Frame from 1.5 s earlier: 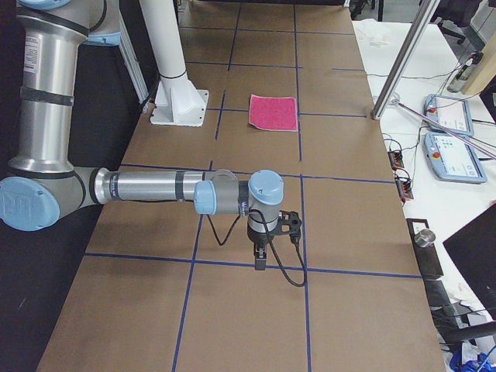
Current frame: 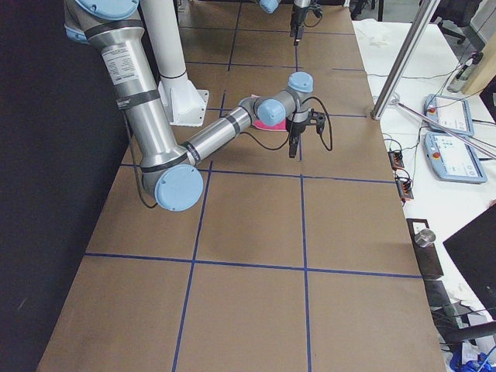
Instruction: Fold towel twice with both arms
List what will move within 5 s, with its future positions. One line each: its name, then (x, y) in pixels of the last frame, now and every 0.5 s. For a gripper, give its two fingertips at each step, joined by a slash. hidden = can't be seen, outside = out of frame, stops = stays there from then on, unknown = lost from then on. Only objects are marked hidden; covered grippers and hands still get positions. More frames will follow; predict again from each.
robot's left gripper: (291, 38)/(294, 46) (274, 60)/(280, 70) (256, 75)/(264, 85) (248, 81)/(257, 91) (249, 84)/(258, 94) (248, 86)/(257, 95) (249, 87)/(257, 97) (248, 90)/(256, 99) (246, 91)/(254, 100) (247, 92)/(254, 100) (249, 95)/(252, 99)
robot's right gripper: (292, 140)/(291, 156) (275, 119)/(270, 133) (257, 114)/(251, 127) (247, 114)/(240, 126) (253, 113)/(245, 125) (261, 120)/(253, 131) (261, 121)/(254, 132) (260, 120)/(253, 131) stops

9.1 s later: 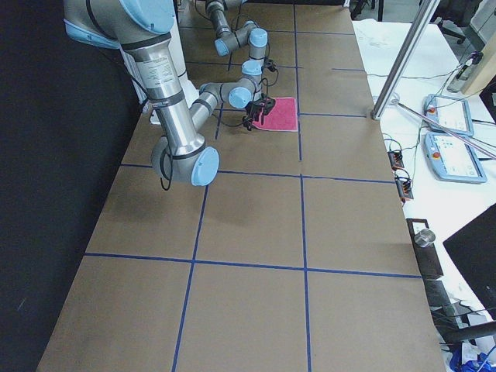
robot's left gripper: (251, 96)/(251, 96) (251, 96)/(251, 96) (251, 96)/(251, 96) (251, 96)/(251, 96) (251, 96)/(251, 96) (254, 95)/(254, 95) (260, 93)/(260, 93) (262, 91)/(262, 91) (264, 91)/(264, 92) (266, 92)/(266, 92) (273, 92)/(273, 92)
robot's right gripper: (256, 121)/(249, 130) (254, 123)/(250, 127) (253, 123)/(250, 127) (250, 126)/(249, 127) (249, 126)/(249, 126) (253, 123)/(253, 124) (256, 122)/(256, 122) (257, 123)/(257, 123) (259, 121)/(259, 121) (265, 116)/(265, 117) (271, 119)/(270, 119)

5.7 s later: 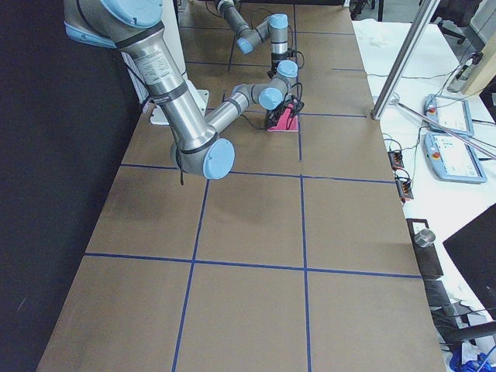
robot's left gripper: (279, 92)/(279, 92) (284, 90)/(284, 90) (285, 92)/(285, 92) (286, 92)/(287, 92) (287, 92)/(287, 92) (289, 91)/(289, 91) (286, 90)/(294, 90) (285, 85)/(300, 84) (283, 76)/(295, 77) (277, 79)/(286, 83) (272, 87)/(278, 92)
robot's right gripper: (275, 123)/(275, 123) (278, 124)/(278, 124) (280, 124)/(280, 124) (282, 121)/(282, 121) (283, 122)/(283, 123) (284, 123)/(284, 123) (286, 124)/(283, 127) (296, 122)/(286, 133) (301, 127)/(291, 140) (298, 142)/(292, 157) (297, 146)/(292, 161)

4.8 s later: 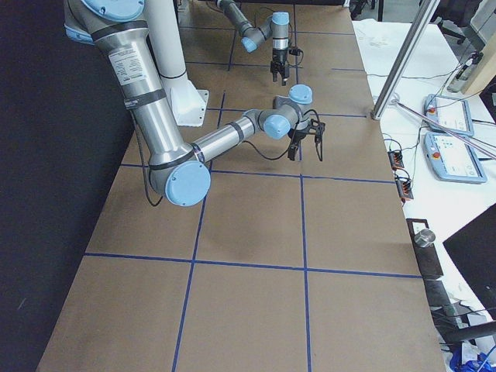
robot's left gripper: (273, 85)/(280, 89) (272, 91)/(277, 94) (273, 93)/(277, 96) (274, 96)/(278, 99) (275, 97)/(278, 99) (275, 97)/(277, 99) (274, 98)/(276, 100) (274, 99)/(275, 99) (275, 98)/(276, 99) (280, 96)/(280, 96) (282, 96)/(282, 96)

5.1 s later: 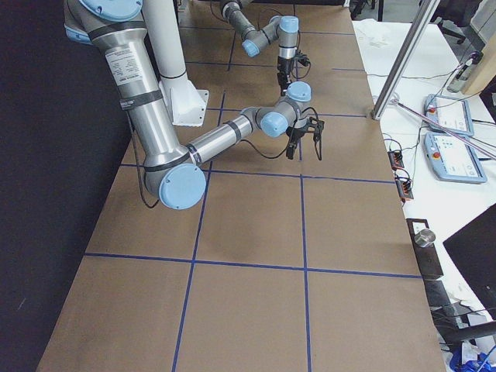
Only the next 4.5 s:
robot's left gripper: (282, 96)/(282, 96) (286, 105)/(286, 105) (285, 114)/(285, 114) (282, 118)/(282, 118) (280, 120)/(280, 120) (280, 121)/(280, 121) (279, 119)/(279, 123) (282, 107)/(282, 116) (291, 69)/(288, 78) (302, 33)/(296, 41)
robot's right gripper: (296, 142)/(291, 158) (290, 151)/(285, 168) (288, 156)/(284, 173) (286, 158)/(281, 175) (281, 158)/(276, 175) (281, 158)/(276, 176) (281, 158)/(276, 176) (284, 156)/(279, 173) (291, 154)/(287, 172) (295, 162)/(296, 181)

